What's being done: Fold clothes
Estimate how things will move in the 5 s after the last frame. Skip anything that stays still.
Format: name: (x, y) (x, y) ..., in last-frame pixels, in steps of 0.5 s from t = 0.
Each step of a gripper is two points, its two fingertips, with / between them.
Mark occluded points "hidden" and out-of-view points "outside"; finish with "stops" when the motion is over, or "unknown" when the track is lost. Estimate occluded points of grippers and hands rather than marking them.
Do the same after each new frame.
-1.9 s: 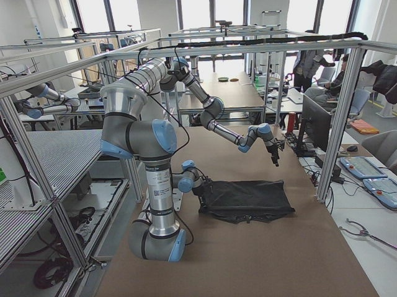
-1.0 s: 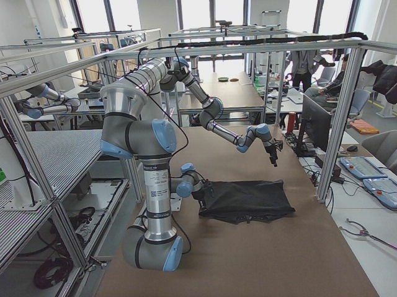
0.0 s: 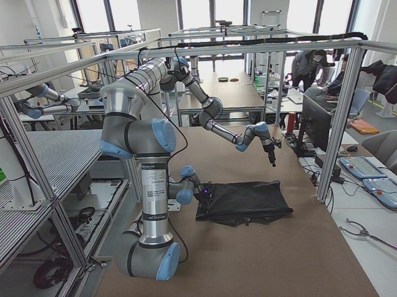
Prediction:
left gripper: (205, 213)/(208, 213) (207, 212)/(209, 211) (209, 211)/(211, 210) (210, 211)/(212, 210) (210, 212)/(213, 210) (210, 215)/(213, 214) (210, 221)/(212, 220) (209, 221)/(212, 221) (209, 221)/(212, 220) stops
right gripper: (273, 166)/(275, 166) (250, 172)/(253, 171) (228, 178)/(230, 177) (212, 181)/(214, 180) (206, 181)/(209, 180) (203, 181)/(206, 180) stops

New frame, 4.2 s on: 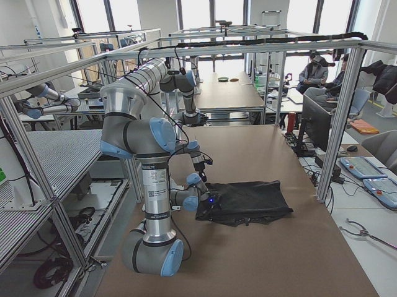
black garment: (243, 202) (243, 202) (243, 202) (243, 202) (243, 202) (242, 202) (242, 202) (240, 199) (244, 199) (248, 200) (253, 202)
left gripper: (209, 221)/(212, 220) (208, 221)/(210, 220) (206, 220)/(208, 220) (205, 220)/(206, 220) (204, 215)/(205, 215) (203, 210)/(205, 210) (203, 205)/(204, 204) (203, 195)/(205, 194) (219, 197)/(220, 196) (236, 200)/(237, 199) (253, 203)/(254, 203)
right gripper: (204, 182)/(207, 181) (204, 182)/(206, 181) (204, 183)/(206, 182) (204, 183)/(205, 182) (204, 181)/(205, 181) (204, 179)/(205, 179) (204, 177)/(206, 176) (209, 163)/(210, 163) (225, 164)/(226, 163) (243, 166)/(244, 166) (260, 169)/(262, 168)

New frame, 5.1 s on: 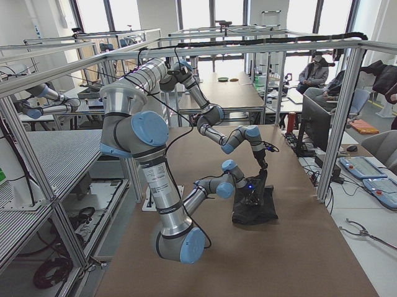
black garment: (254, 202) (255, 202) (256, 202) (256, 202) (257, 202) (258, 203) (261, 204) (264, 205) stops
left gripper: (257, 204)/(258, 204) (261, 206)/(262, 205) (264, 207)/(266, 206) (265, 208)/(267, 207) (265, 208)/(267, 207) (269, 214)/(271, 212) (277, 225)/(280, 224) (285, 237)/(288, 235) outside outside outside
right gripper: (264, 170)/(265, 169) (267, 171)/(270, 170) (271, 172)/(274, 171) (271, 170)/(274, 170) (271, 168)/(274, 168) (271, 166)/(273, 165) (270, 163)/(273, 162) (269, 160)/(272, 158) (264, 147)/(267, 146) (256, 130)/(258, 129) (252, 121)/(254, 121)

